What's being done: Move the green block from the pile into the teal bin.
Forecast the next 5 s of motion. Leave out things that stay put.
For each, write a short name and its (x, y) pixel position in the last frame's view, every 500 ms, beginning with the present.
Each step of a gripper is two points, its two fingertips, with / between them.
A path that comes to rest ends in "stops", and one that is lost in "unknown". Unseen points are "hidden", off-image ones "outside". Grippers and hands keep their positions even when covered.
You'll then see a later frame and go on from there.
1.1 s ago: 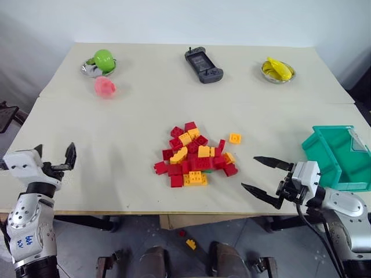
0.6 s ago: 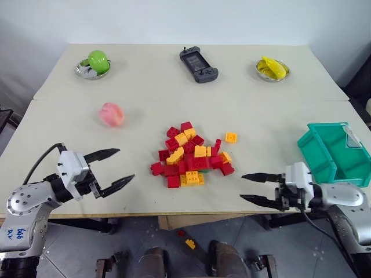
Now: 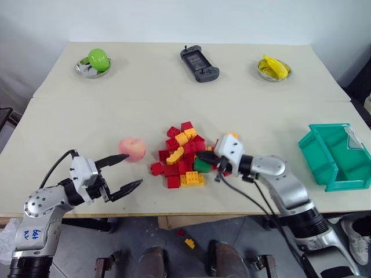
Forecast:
green block: (202, 165) (198, 164) (201, 166) (202, 159) (200, 149) (198, 149) (197, 143) (272, 122) (339, 123) (294, 144) hidden
red block: (216, 164) (212, 166) (214, 166) hidden (212, 164) (211, 156) (213, 150) (285, 139) (347, 146) (302, 165) (267, 171)
pink peach: (132, 149) (133, 141) (135, 140) (133, 141) (136, 138) (131, 140) (129, 142) (134, 140) (136, 139) stops
yellow block: hidden (223, 155) (227, 155) hidden (227, 153) hidden hidden (232, 153) (232, 153) (234, 154) (235, 154)
left gripper: (129, 155)/(143, 180) (133, 153)/(146, 178) (134, 155)/(147, 180) (136, 156)/(148, 181) (136, 156)/(148, 180) (140, 154)/(151, 179) (143, 154)/(155, 178) (171, 139)/(183, 167) (196, 134)/(206, 164) (189, 140)/(198, 169) (188, 141)/(197, 170)
right gripper: (195, 153)/(198, 158) (195, 170)/(201, 174) (230, 178)/(229, 190) (200, 164)/(195, 189) (212, 148)/(205, 169) (201, 140)/(193, 159) (199, 138)/(192, 152) (275, 122)/(263, 131) (342, 125)/(326, 130) (297, 146)/(284, 150) (283, 149)/(274, 153)

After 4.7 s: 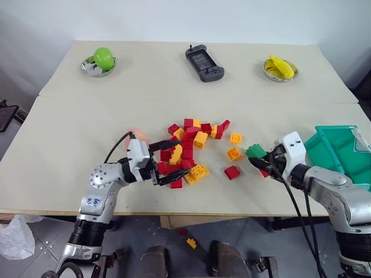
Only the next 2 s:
left gripper: (181, 141)/(191, 169) (192, 141)/(200, 170) (203, 140)/(210, 172) (216, 140)/(221, 173) (190, 139)/(199, 166)
right gripper: (259, 154)/(248, 158) (299, 146)/(291, 150) (339, 138)/(333, 142) outside (345, 126)/(319, 142)

